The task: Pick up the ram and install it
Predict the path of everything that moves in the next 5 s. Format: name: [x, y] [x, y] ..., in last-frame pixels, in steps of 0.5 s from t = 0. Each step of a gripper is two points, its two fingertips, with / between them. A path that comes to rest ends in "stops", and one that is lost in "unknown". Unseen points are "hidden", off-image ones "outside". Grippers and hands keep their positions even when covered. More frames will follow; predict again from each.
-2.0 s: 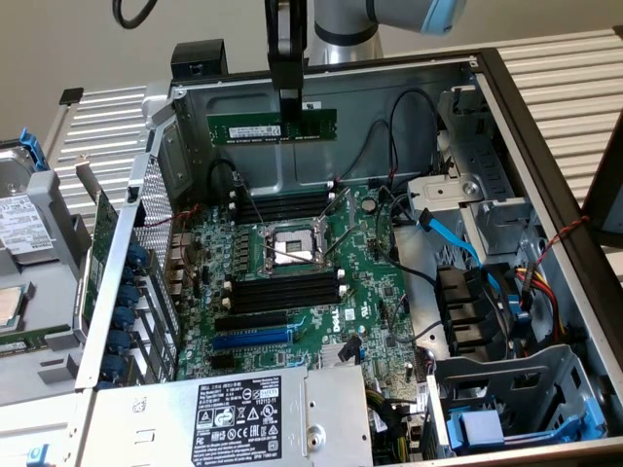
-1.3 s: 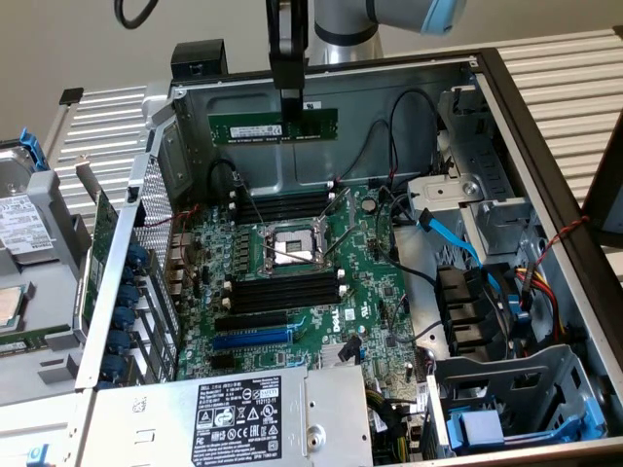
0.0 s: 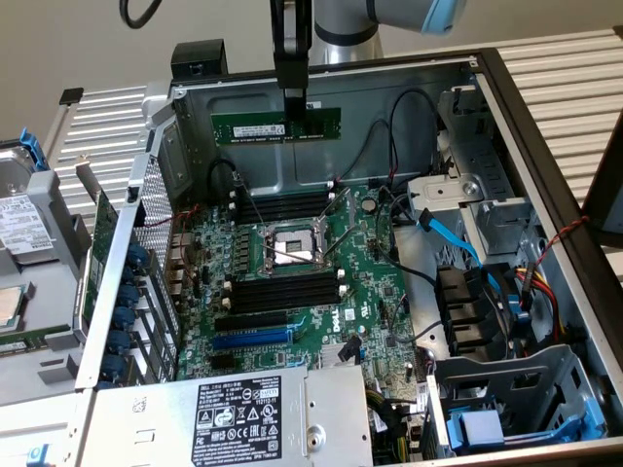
green RAM stick: [276, 125] [277, 129] [278, 136] [279, 148] [280, 160] [281, 173] [282, 188] [283, 202] [284, 214] [285, 224] [286, 234]
black two-finger gripper: [295, 121]/[295, 117] [296, 124]/[296, 120] [296, 131]/[296, 127] [297, 143]/[297, 139] [298, 155]/[298, 151] [299, 169]/[299, 165] [300, 184]/[300, 180] [301, 198]/[301, 195] [301, 210]/[301, 206] [302, 220]/[302, 216] [303, 231]/[303, 227]

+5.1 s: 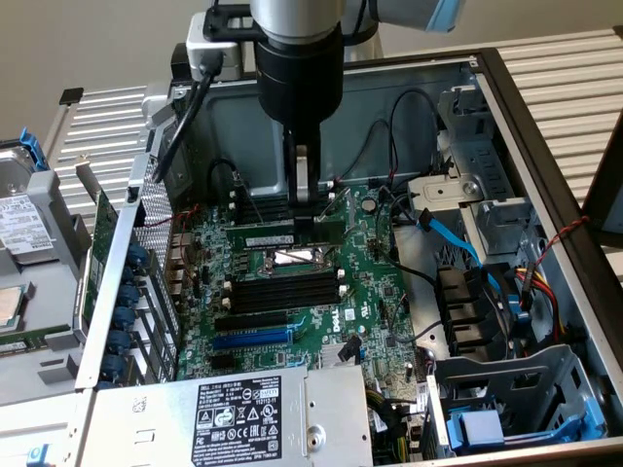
green RAM stick: [286, 236] [287, 245] [287, 253] [287, 261] [287, 267] [287, 271] stops
black two-finger gripper: [304, 233]/[304, 230] [305, 242]/[305, 238] [304, 249]/[304, 245] [304, 257]/[304, 253] [304, 263]/[304, 259] [304, 269]/[304, 265] [304, 269]/[304, 265] [303, 269]/[303, 265] stops

